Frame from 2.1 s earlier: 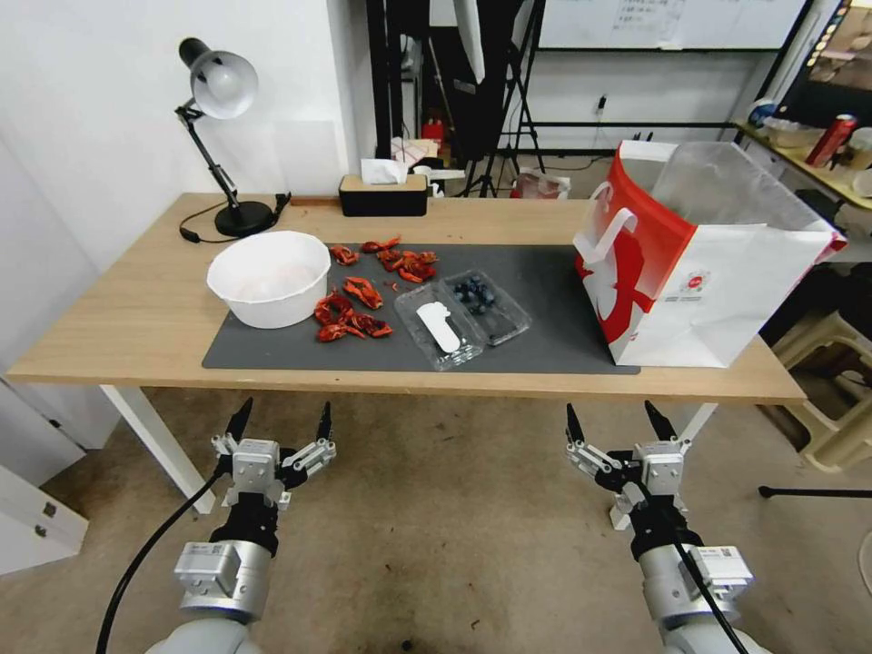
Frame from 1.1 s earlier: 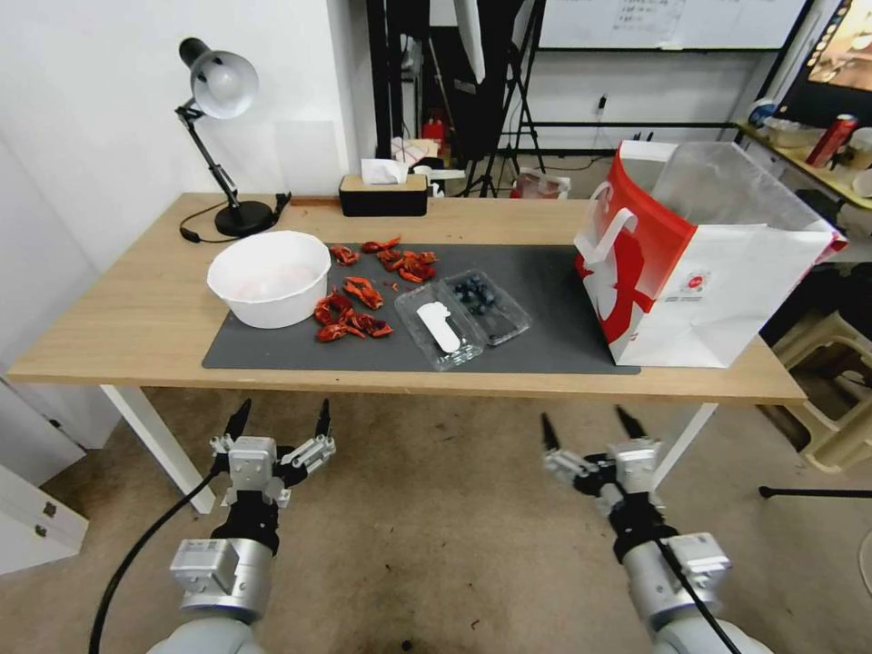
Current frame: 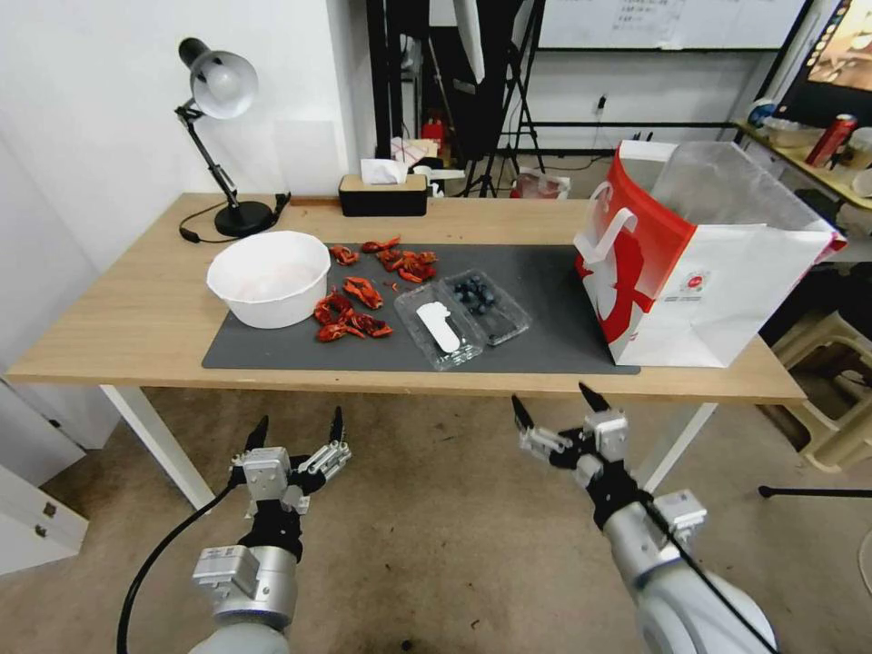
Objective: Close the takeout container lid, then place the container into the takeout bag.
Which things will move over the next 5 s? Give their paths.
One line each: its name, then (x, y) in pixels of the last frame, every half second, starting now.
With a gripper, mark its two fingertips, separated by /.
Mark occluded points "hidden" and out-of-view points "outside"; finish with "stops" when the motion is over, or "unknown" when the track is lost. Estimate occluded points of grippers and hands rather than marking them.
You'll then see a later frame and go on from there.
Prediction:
robot's left gripper: (269, 419)/(339, 409) (278, 422)/(346, 417) (271, 425)/(339, 420) (270, 430)/(337, 424) stops
robot's right gripper: (579, 390)/(514, 403) (572, 334)/(516, 342) (568, 294)/(512, 303) (556, 281)/(502, 293) (549, 288)/(498, 304) (544, 295)/(495, 311) (545, 298)/(495, 314) (548, 299)/(498, 313) (552, 300)/(501, 313) (564, 300)/(512, 312) (577, 305)/(524, 317)

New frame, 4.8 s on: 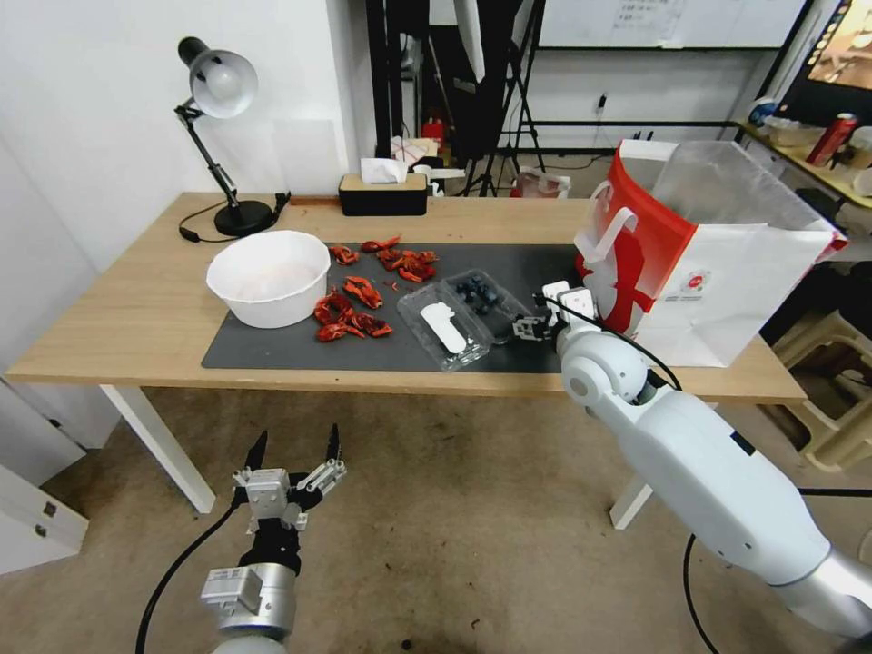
robot's left gripper: (269, 434)/(336, 427) (273, 435)/(340, 428) (274, 435)/(340, 429) (273, 435)/(340, 429) (281, 434)/(347, 429) (303, 431)/(367, 428) (329, 417)/(387, 404) (409, 377)/(449, 355) (458, 355)/(494, 320) (484, 358)/(523, 325) (488, 363)/(527, 332)
robot's right gripper: (573, 303)/(520, 315) (582, 310)/(528, 321) (581, 316)/(526, 327) (584, 311)/(526, 320) (605, 298)/(543, 308) (649, 388)/(586, 400) (634, 409)/(573, 423) (629, 417)/(567, 432) (626, 426)/(563, 442) (624, 432)/(562, 447) (625, 433)/(563, 449)

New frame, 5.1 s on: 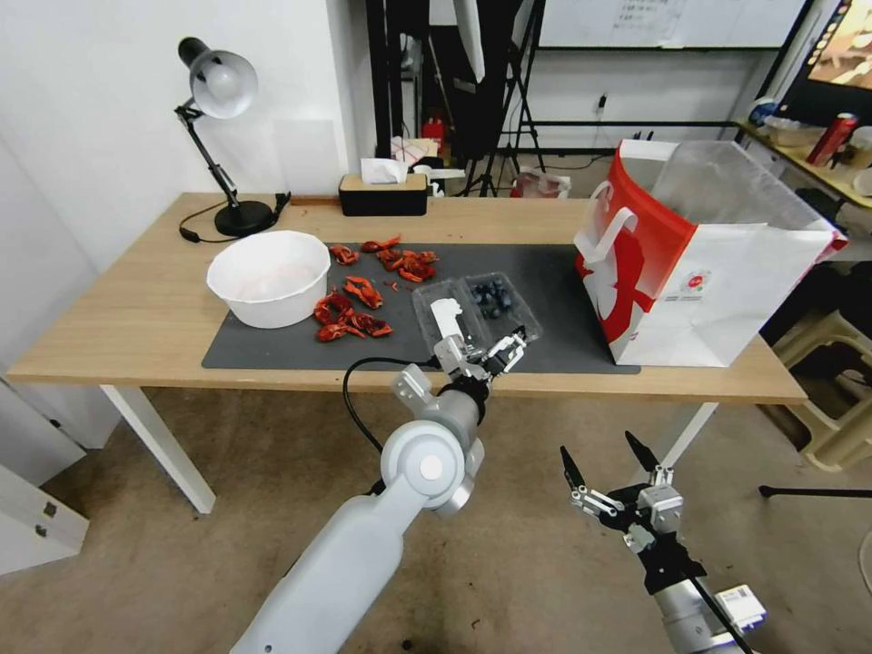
clear plastic takeout container with blueberries: (476, 317) (476, 317) (476, 316) (476, 314) (477, 307) (481, 304) (488, 303) (491, 302) stops
robot's left gripper: (486, 361)/(525, 330) (476, 362)/(513, 330) (473, 363)/(508, 329) (467, 357)/(500, 321) (460, 339)/(489, 301) (456, 317)/(483, 279) (465, 307)/(491, 270) (478, 301)/(506, 267) (497, 296)/(528, 265) (510, 297)/(545, 269) (511, 307)/(539, 287)
robot's right gripper: (625, 434)/(563, 449) (618, 433)/(556, 448) (612, 437)/(550, 452) (610, 442)/(548, 457) (606, 445)/(544, 461) stops

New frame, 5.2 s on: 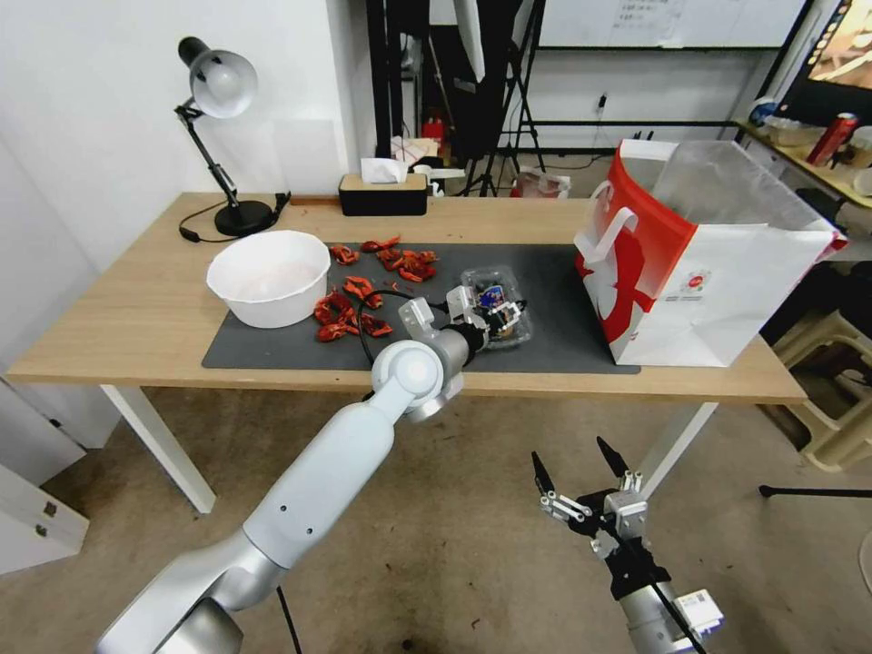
robot's left gripper: (506, 316)/(528, 303) (510, 323)/(510, 322) (503, 322)/(503, 322) (500, 321)/(500, 320) (499, 320)/(499, 320) (496, 318)/(496, 318) (494, 317)/(494, 317) (490, 314)/(490, 314) stops
robot's right gripper: (596, 441)/(534, 456) (605, 398)/(549, 405) (588, 332)/(558, 311) (561, 298)/(534, 265) (552, 305)/(519, 274) (543, 306)/(507, 279) (542, 314)/(502, 293) (528, 320)/(489, 299) (522, 320)/(483, 299) (516, 318)/(478, 296) (509, 321)/(471, 299)

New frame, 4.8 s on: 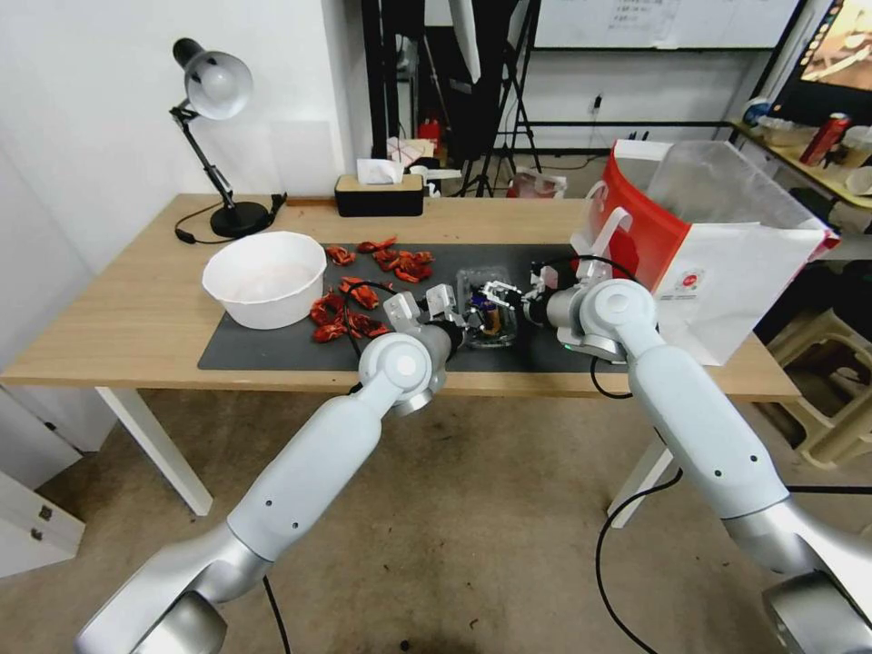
clear plastic takeout container with blueberries: (486, 308) (485, 309) (484, 310) (484, 311) (486, 312) (484, 309) (478, 293) (483, 212) (637, 83) (699, 125) (691, 199)
robot's left gripper: (487, 313)/(487, 313) (486, 312)/(486, 312) (485, 309)/(485, 309) (481, 307)/(481, 307) (456, 291)/(457, 291) (402, 313)/(409, 309) (363, 347)/(396, 331) (328, 373)/(374, 351) (318, 379)/(364, 355) stops
robot's right gripper: (511, 319)/(474, 297) (505, 322)/(470, 303) (497, 321)/(478, 310) (488, 318)/(485, 317) (490, 315)/(490, 315) (489, 310)/(489, 310) (483, 289)/(483, 289) (493, 194)/(493, 194) (637, 50)/(637, 50) (737, 119)/(737, 119) (715, 166)/(694, 161)

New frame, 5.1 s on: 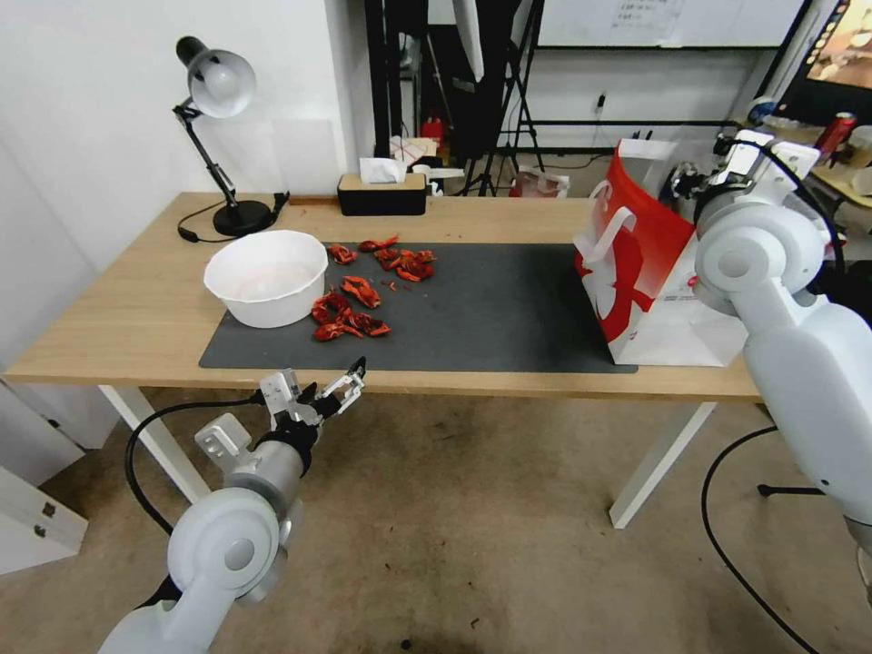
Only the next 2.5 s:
clear plastic takeout container with blueberries: (687, 214) hidden hidden (680, 240) stops
robot's left gripper: (319, 385)/(365, 361) (316, 381)/(362, 356) (296, 366)/(349, 350) (241, 381)/(306, 378) (240, 398)/(306, 394) (244, 409)/(309, 405)
robot's right gripper: (719, 168)/(692, 161) (727, 148)/(659, 130) (657, 146)/(588, 155) (654, 269)/(590, 286) (664, 361)/(599, 371) (653, 394)/(590, 399)

